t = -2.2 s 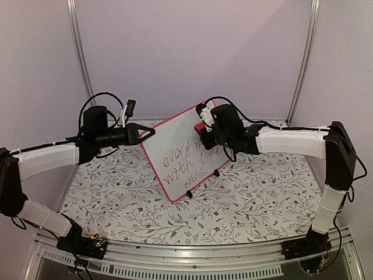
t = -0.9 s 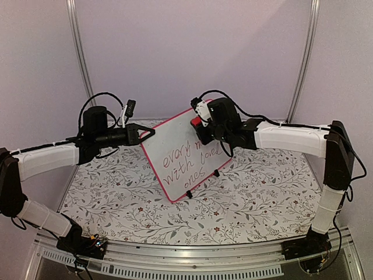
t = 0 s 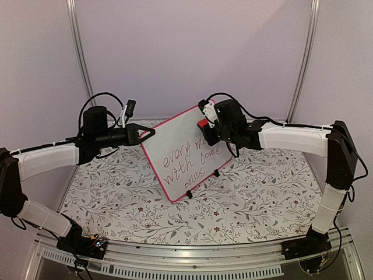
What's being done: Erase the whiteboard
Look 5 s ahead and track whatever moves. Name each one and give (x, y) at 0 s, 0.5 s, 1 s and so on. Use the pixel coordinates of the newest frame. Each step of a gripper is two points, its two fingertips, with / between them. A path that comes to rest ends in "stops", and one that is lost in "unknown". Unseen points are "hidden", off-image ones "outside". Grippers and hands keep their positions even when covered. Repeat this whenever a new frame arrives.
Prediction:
red and black eraser: (206, 131) (206, 129) (210, 139) (210, 130) (210, 130) (213, 140) (211, 132) (180, 170) (169, 182) (171, 181) (170, 179)
robot's right gripper: (204, 129)/(209, 127) (203, 128)/(208, 125) (208, 138)/(213, 135) (206, 124)/(211, 122) (208, 132)/(212, 130) (210, 139)/(215, 137) (207, 129)/(212, 126) (177, 166)/(182, 161) (169, 178)/(173, 173) stops

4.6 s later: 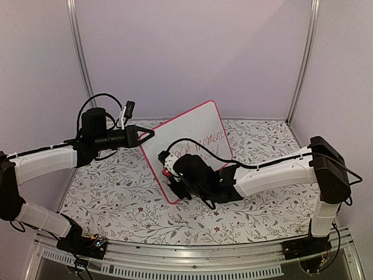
red and black eraser: (171, 181) (169, 178) (166, 174) (164, 164) (169, 171) (172, 175) (171, 168) (170, 159) (175, 166) (177, 169) (174, 164)
robot's right gripper: (170, 177)/(175, 173) (169, 177)/(174, 173) (165, 171)/(169, 167) (161, 159)/(166, 154) (166, 168)/(171, 164) (170, 173)/(175, 170) (169, 164)/(173, 160) (167, 154)/(171, 150) (171, 162)/(176, 159) (176, 169)/(181, 166) (171, 160)/(176, 156)

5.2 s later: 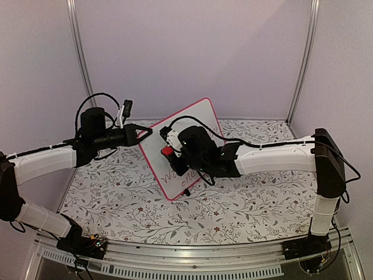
red and black eraser: (171, 160) (175, 162) (179, 167) (179, 163) (176, 155) (177, 156) (181, 162) (183, 164) (181, 159) (180, 155) (186, 163)
robot's right gripper: (169, 156)/(174, 152) (172, 159)/(176, 156) (178, 166)/(182, 162) (176, 160)/(181, 157) (172, 149)/(177, 146) (175, 154)/(180, 151) (181, 162)/(185, 159) (180, 161)/(185, 158) (177, 150)/(181, 146) (177, 152)/(182, 148) (183, 161)/(188, 158)

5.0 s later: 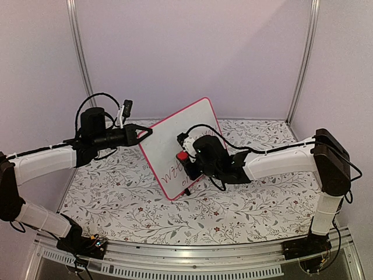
red and black eraser: (186, 164) (184, 156) (182, 149) (185, 153) (189, 158) (192, 163) (189, 154) (187, 147) (189, 152) (195, 163) (189, 156)
robot's right gripper: (183, 161)/(188, 158) (185, 162)/(190, 158) (180, 146)/(185, 142) (182, 148)/(187, 145) (187, 156)/(192, 153) (189, 160)/(194, 157) (187, 152)/(191, 149) (184, 143)/(188, 139) (187, 150)/(191, 147) (192, 162)/(196, 159) (189, 159)/(193, 156)

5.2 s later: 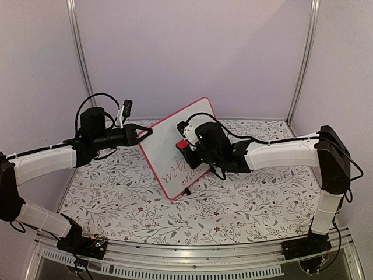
red and black eraser: (186, 153) (187, 156) (189, 154) (191, 146) (193, 147) (196, 153) (198, 156) (197, 149) (196, 143) (200, 149) (203, 155)
robot's right gripper: (183, 150)/(188, 147) (183, 152)/(187, 149) (187, 159)/(192, 156) (189, 145)/(194, 143) (188, 141)/(192, 138) (192, 151)/(197, 149) (196, 159)/(200, 156) (195, 146)/(199, 144) (194, 140)/(198, 138) (197, 147)/(201, 145) (199, 154)/(204, 152)

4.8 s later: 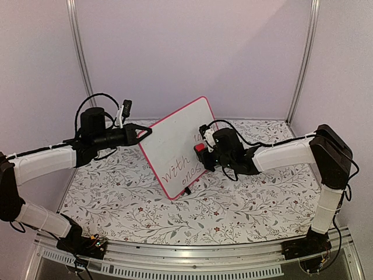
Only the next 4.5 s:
red and black eraser: (203, 155) (203, 155) (200, 151) (200, 149) (200, 139) (203, 142) (205, 150) (206, 152) (199, 137) (205, 151)
robot's right gripper: (199, 153)/(203, 152) (199, 154)/(203, 152) (196, 149)/(200, 147) (197, 149)/(201, 147) (198, 134)/(202, 133) (200, 144)/(204, 143) (201, 148)/(205, 146) (202, 151)/(206, 150) (195, 135)/(199, 133) (201, 150)/(205, 148)

